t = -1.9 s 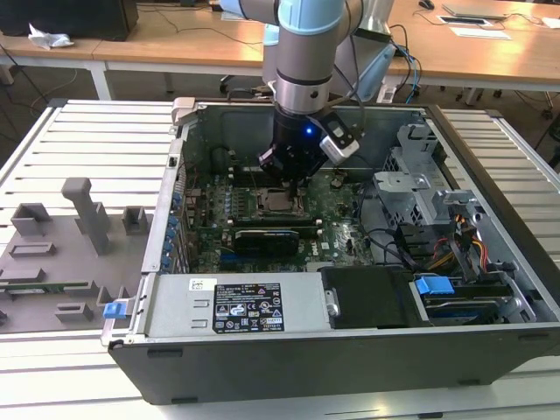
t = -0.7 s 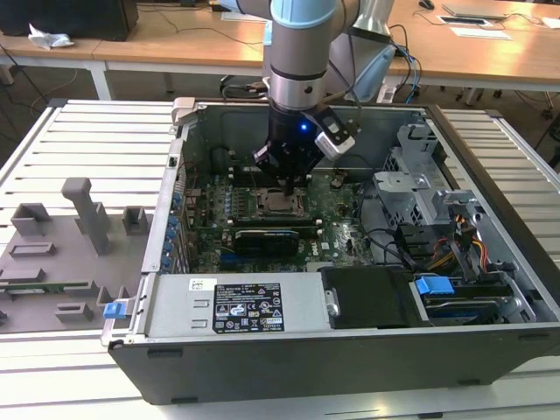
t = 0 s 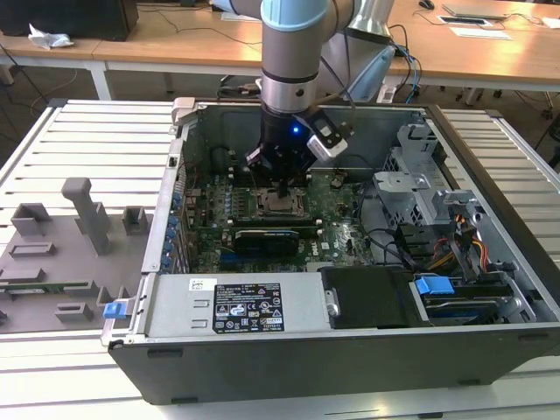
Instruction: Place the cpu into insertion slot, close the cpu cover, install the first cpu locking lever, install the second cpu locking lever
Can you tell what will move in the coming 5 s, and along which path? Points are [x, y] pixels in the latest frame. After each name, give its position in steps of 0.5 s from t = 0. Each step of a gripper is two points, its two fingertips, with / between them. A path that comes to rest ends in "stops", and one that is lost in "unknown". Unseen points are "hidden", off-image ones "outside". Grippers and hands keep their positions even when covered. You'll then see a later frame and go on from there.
gripper: [282, 195]/[281, 195] [282, 198]/[282, 198] [278, 200]/[277, 200] [277, 201]/[276, 201] [272, 201]/[271, 201] stops

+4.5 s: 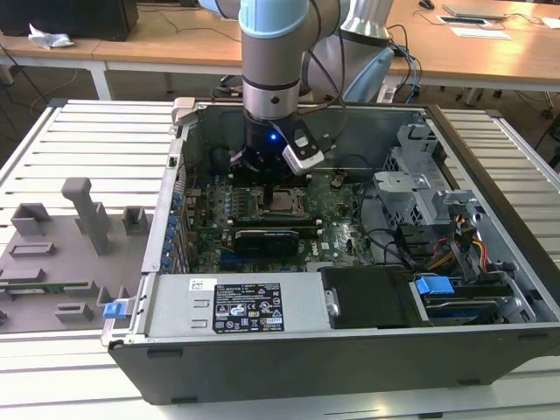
gripper: [269, 200]/[268, 200] [268, 200]/[268, 200] [270, 202]/[269, 202] [271, 202]/[271, 202] [271, 201]/[270, 201] [271, 200]/[270, 200] [271, 197]/[271, 197] [272, 194]/[272, 194] [275, 189]/[274, 189] [281, 189]/[281, 189] [285, 189]/[285, 189]

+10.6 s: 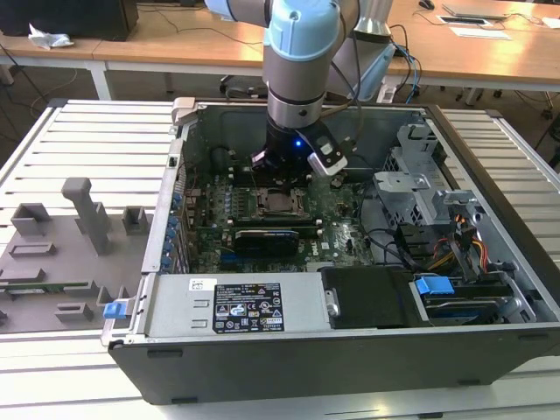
gripper: [286, 191]/[285, 191] [286, 190]/[286, 190] [286, 188]/[286, 188] [287, 189]/[286, 189] [287, 193]/[286, 193] [285, 198]/[285, 198] [283, 200]/[283, 200] [277, 200]/[277, 200] [268, 201]/[268, 201] stops

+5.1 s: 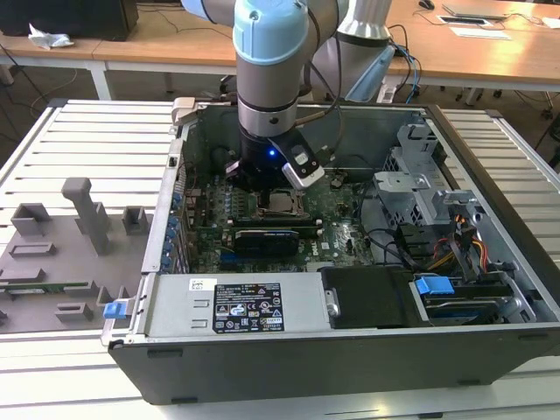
gripper: [265, 203]/[265, 203] [265, 203]/[265, 203] [266, 203]/[266, 204] [268, 203]/[268, 203] [271, 201]/[271, 201] [270, 200]/[270, 200] [273, 200]/[273, 200] [274, 199]/[274, 199] [274, 197]/[274, 197] [275, 191]/[275, 191] [275, 189]/[275, 189]

